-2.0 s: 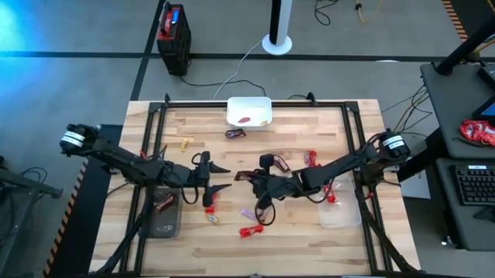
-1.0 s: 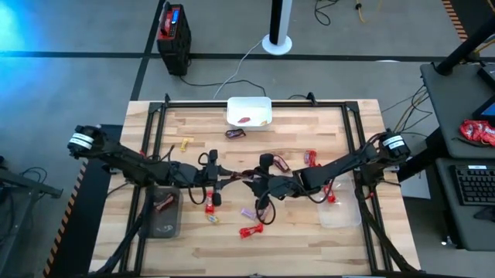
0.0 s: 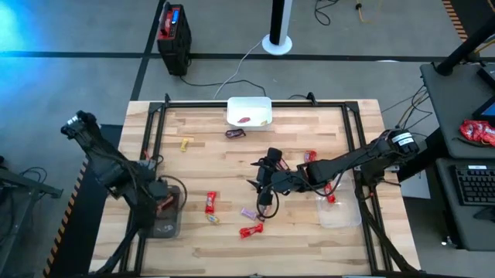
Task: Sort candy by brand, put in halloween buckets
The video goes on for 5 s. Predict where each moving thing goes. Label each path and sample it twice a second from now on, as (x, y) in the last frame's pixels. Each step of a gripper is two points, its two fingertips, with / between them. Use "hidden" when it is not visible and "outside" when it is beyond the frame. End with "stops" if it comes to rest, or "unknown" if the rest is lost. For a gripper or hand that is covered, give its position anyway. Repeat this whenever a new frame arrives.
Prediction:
robot's left gripper: (157, 207)/(157, 209) (162, 208)/(163, 212) (165, 204)/(166, 214) (184, 191)/(185, 202) (190, 190)/(190, 202) (192, 193)/(193, 204) (193, 194)/(194, 205) (194, 194)/(195, 205) (195, 194)/(195, 205) (197, 191)/(197, 202) (199, 188)/(200, 199)
robot's right gripper: (248, 180)/(251, 165) (247, 184)/(250, 169) (255, 198)/(256, 184) (257, 226)/(255, 212) (254, 239)/(252, 225) (254, 238)/(253, 228) (254, 234)/(254, 233) (258, 230)/(258, 229) (314, 196)/(314, 195) (338, 196)/(339, 194) (330, 194)/(336, 189)

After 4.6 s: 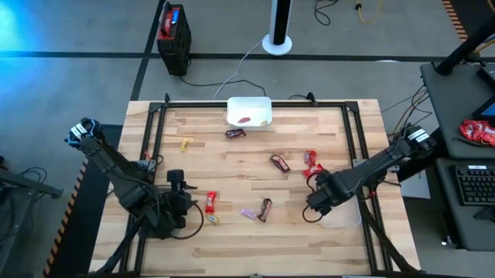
red KitKat bar: (312, 159) (312, 159) (312, 159) (312, 159) (312, 159) (312, 159) (312, 160) (309, 156) (317, 169) (329, 186) (336, 197)
robot's left gripper: (198, 189)/(198, 200) (200, 192)/(200, 204) (207, 205)/(204, 217) (212, 191)/(210, 203) (209, 181)/(209, 192) (210, 177)/(210, 189) (210, 177)/(210, 188) (210, 177)/(210, 188) (211, 179)/(211, 190) (212, 182)/(212, 194) (209, 194)/(209, 205)
robot's right gripper: (336, 197)/(339, 195) (324, 191)/(331, 186) (299, 180)/(305, 173) (304, 155)/(311, 150) (309, 154)/(316, 151) (310, 156)/(315, 154) (309, 156)/(312, 155) (308, 149)/(308, 149) (316, 183)/(316, 183) (334, 191)/(337, 189) (311, 185)/(316, 180)

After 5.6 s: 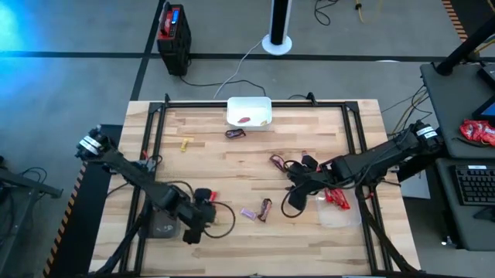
small yellow candy: (213, 219) hidden hidden hidden hidden hidden hidden (256, 120) stops
robot's left gripper: (213, 216)/(210, 226) (217, 218)/(215, 228) (217, 218)/(216, 223) (219, 210)/(219, 210) (232, 158)/(232, 158) (241, 111)/(241, 111) (245, 108)/(246, 110) (237, 116)/(238, 122) (226, 152)/(226, 158) (211, 178)/(211, 185) (210, 181)/(210, 188)
robot's right gripper: (286, 188)/(289, 180) (286, 186)/(288, 178) (286, 186)/(288, 178) (285, 186)/(288, 178) (282, 182)/(285, 174) (281, 177)/(285, 169) (281, 177)/(284, 168) (281, 176)/(284, 168) (275, 169)/(280, 162) (278, 163)/(284, 157) (281, 169)/(288, 161)

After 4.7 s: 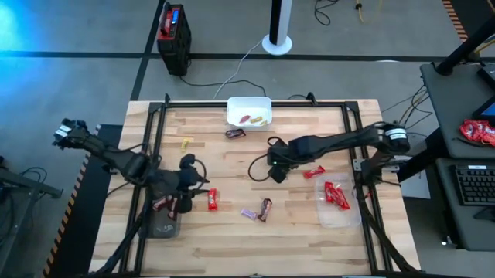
robot's left gripper: (210, 183)/(210, 190) (211, 180)/(211, 188) (215, 183)/(215, 190) (230, 193)/(230, 202) (242, 197)/(241, 209) (245, 199)/(244, 204) (241, 200)/(241, 200) (199, 209)/(199, 209) (157, 211)/(157, 211) (154, 208)/(155, 213) (182, 187)/(182, 195)
robot's right gripper: (279, 166)/(285, 159) (282, 170)/(288, 163) (280, 171)/(281, 170) (258, 201)/(258, 199) (255, 204)/(255, 203) (253, 205)/(253, 204) (251, 204)/(251, 200) (251, 202)/(251, 193) (249, 196)/(249, 187) stops

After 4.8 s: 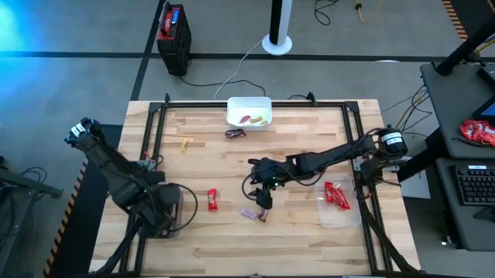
small purple candy: (248, 214) hidden hidden hidden hidden hidden (254, 109) stops
robot's left gripper: (169, 199)/(170, 207) (193, 185)/(193, 194) (193, 182)/(193, 190) (195, 183)/(195, 191) (197, 185)/(198, 193) (198, 186)/(198, 195) (199, 182)/(200, 190) (205, 176)/(206, 184) (208, 171)/(210, 179) (210, 163)/(211, 170) (209, 163)/(211, 170)
robot's right gripper: (248, 194)/(250, 185) (249, 202)/(250, 192) (245, 218)/(246, 207) (248, 219)/(249, 211) (247, 215)/(247, 215) (244, 185)/(244, 185) (256, 115)/(256, 115) (256, 111)/(258, 109) (263, 121)/(267, 116) (292, 150)/(297, 145) (299, 161)/(305, 156)

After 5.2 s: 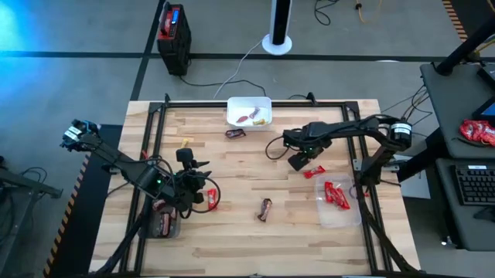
robot's left gripper: (209, 163)/(211, 170) (210, 163)/(212, 170) (211, 163)/(212, 171) (210, 163)/(213, 171) (210, 163)/(213, 171) (211, 177)/(212, 185) (210, 190)/(209, 197) (217, 192)/(219, 200) (214, 196)/(219, 202) (204, 195)/(212, 201) (208, 197)/(217, 202)
robot's right gripper: (303, 160)/(310, 155) (300, 159)/(303, 157) (294, 155)/(295, 154) (256, 135)/(257, 134) (252, 110)/(253, 110) (248, 107)/(251, 105) (246, 109)/(251, 105) (268, 126)/(272, 120) (272, 137)/(276, 130) (271, 141)/(275, 134) (271, 143)/(275, 136)

